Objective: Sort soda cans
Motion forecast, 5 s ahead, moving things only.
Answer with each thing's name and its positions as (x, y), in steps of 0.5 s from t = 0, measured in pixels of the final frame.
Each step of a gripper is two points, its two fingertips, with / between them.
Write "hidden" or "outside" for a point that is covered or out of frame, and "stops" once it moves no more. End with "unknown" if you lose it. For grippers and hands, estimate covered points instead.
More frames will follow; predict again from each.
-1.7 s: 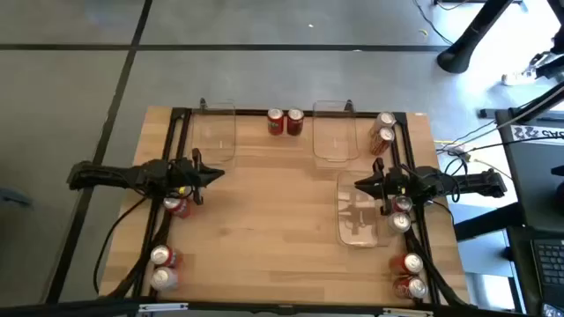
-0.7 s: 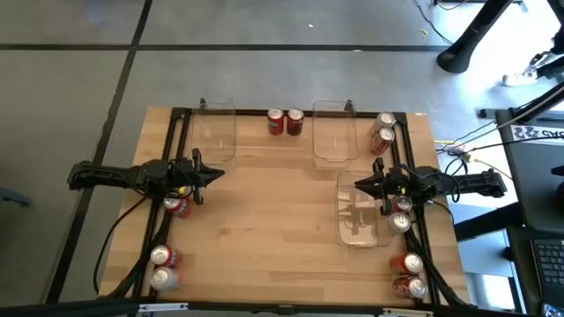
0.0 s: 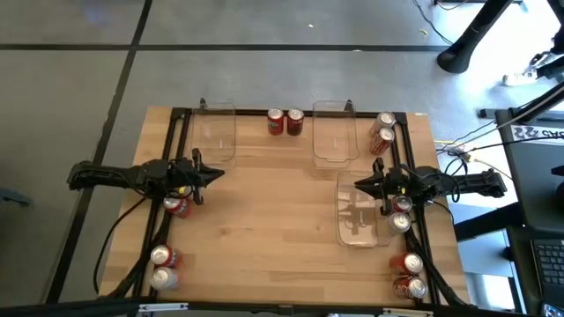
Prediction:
robot's left gripper: (224, 172)/(224, 173) (224, 172)/(224, 172) (224, 167)/(224, 167) (218, 150)/(219, 150) (225, 140)/(225, 140) (234, 136)/(235, 137) (225, 134)/(230, 141) (219, 144)/(226, 156) (215, 155)/(220, 166) (224, 161)/(226, 168) (231, 163)/(232, 164)

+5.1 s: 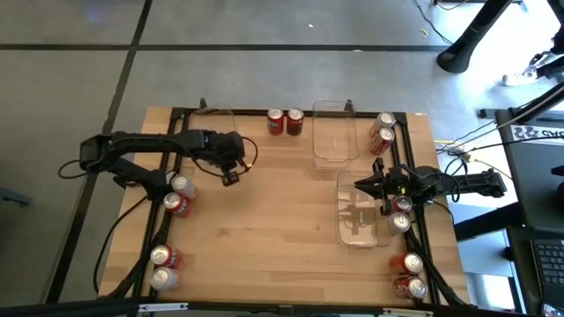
clear plastic bin: (213, 135) (226, 162) (229, 192) (229, 219) (232, 227) stops
robot's left gripper: (236, 163)/(236, 163) (250, 187)/(250, 187) (252, 226)/(252, 227) (246, 264)/(246, 265) (248, 270)/(248, 272) (249, 261)/(249, 270) (259, 214)/(258, 224) (277, 174)/(278, 185) (278, 167)/(279, 176) (270, 169)/(271, 178) (269, 174)/(270, 184)
robot's right gripper: (355, 186)/(354, 184) (355, 186)/(354, 184) (354, 186)/(354, 184) (354, 186)/(354, 184) (354, 186)/(354, 184) (354, 186)/(354, 184) (354, 186)/(354, 184) (354, 186)/(354, 183) (355, 185)/(355, 183) (363, 150)/(364, 148) (350, 132)/(352, 130)

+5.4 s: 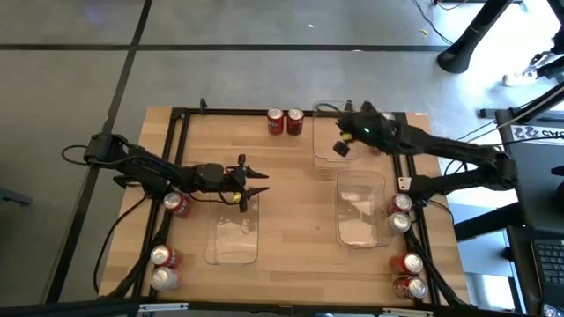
clear plastic bin: (335, 133) (335, 133) (335, 133) (336, 133) (338, 134) (333, 139) (321, 147) (308, 166) (302, 186) (299, 200) (299, 204)
robot's right gripper: (336, 123)/(337, 121) (328, 147)/(332, 139) (326, 158)/(330, 148) (322, 163)/(324, 156) (317, 157)/(317, 157) (310, 154)/(310, 154) (297, 166)/(297, 166) (288, 191)/(289, 190) (286, 226)/(286, 226) (280, 240)/(280, 237) (285, 241)/(285, 235)

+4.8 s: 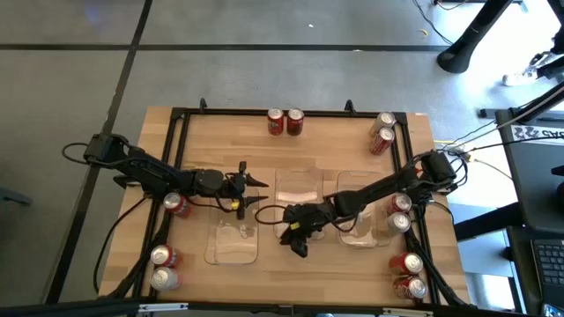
robot's right gripper: (280, 242)/(281, 237) (298, 217)/(299, 210) (322, 128)/(330, 121) (315, 120)/(322, 113) (307, 125)/(317, 114) (299, 126)/(313, 111) (292, 123)/(305, 109) (289, 107)/(303, 98) (289, 115)/(301, 106) (286, 122)/(298, 113) (287, 122)/(298, 113)

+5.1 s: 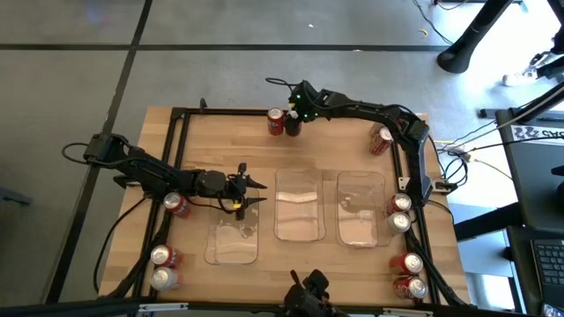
dark red soda can: (293, 122) (294, 124) (301, 141) (310, 167) (307, 186) stops
robot's right gripper: (287, 122)/(298, 114) (287, 123)/(298, 114) (294, 134)/(303, 121) (309, 171)/(315, 155) (301, 189)/(306, 173) (302, 189)/(308, 174) (302, 190)/(310, 173) (317, 169)/(329, 151) (357, 134)/(376, 123) (375, 134)/(395, 126) (377, 133)/(397, 128)

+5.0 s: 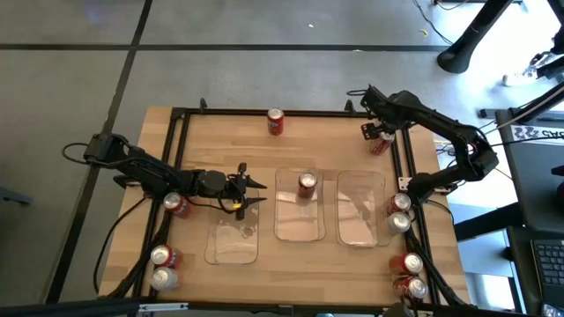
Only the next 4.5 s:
dark red soda can: (382, 141) (382, 141) (382, 141) (363, 136) (339, 135) (314, 160) (302, 194) (304, 209) stops
robot's right gripper: (377, 133)/(397, 128) (374, 139)/(393, 133) (375, 142)/(390, 137) (362, 135)/(378, 128) (335, 134)/(349, 124) (314, 162)/(326, 149) (301, 205)/(306, 186) (303, 213)/(307, 195) (306, 210)/(310, 193) (306, 213)/(310, 192)

